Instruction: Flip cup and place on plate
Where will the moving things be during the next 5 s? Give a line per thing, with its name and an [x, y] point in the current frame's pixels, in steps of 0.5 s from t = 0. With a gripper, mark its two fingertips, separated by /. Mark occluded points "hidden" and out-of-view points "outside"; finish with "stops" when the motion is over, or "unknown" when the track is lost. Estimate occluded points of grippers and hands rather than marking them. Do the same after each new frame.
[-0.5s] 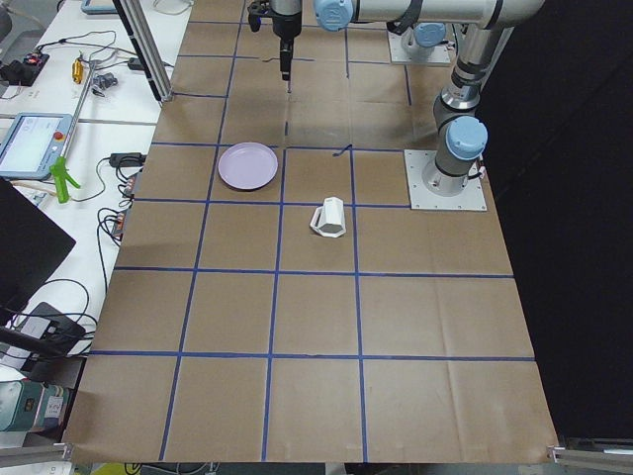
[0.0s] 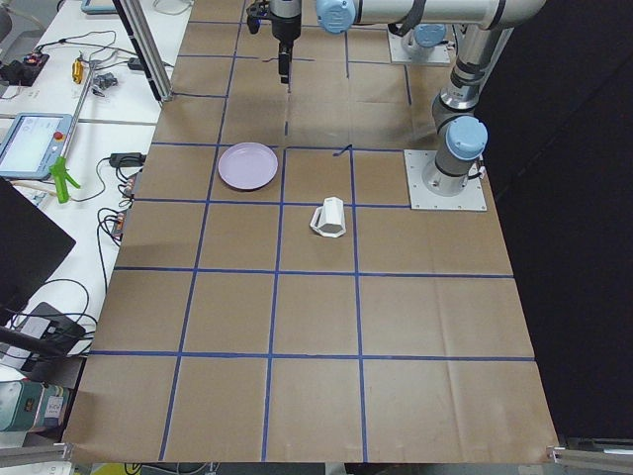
white faceted cup: [329, 218] [329, 218] [329, 218] [329, 218] [329, 218] [329, 218] [329, 218] [326, 213] [311, 191] [297, 170] [282, 157]
robot gripper: [285, 83]/[285, 78] [288, 120]/[289, 115] [290, 158]/[293, 151] [295, 195]/[299, 188] [309, 236]/[313, 225] [318, 240]/[321, 229] [324, 229]/[326, 220] [326, 216]/[327, 208] [311, 194]/[312, 187] [296, 172]/[298, 165] [282, 158]/[284, 151]

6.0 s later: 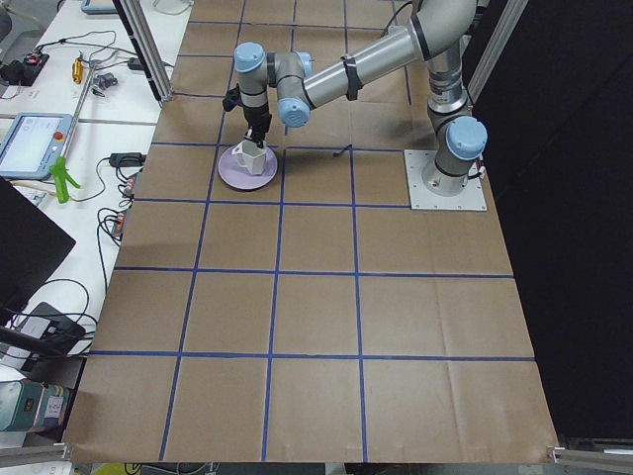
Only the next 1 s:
robot gripper: [257, 148]/[260, 144] [258, 149]/[262, 143] [259, 133]/[263, 125]

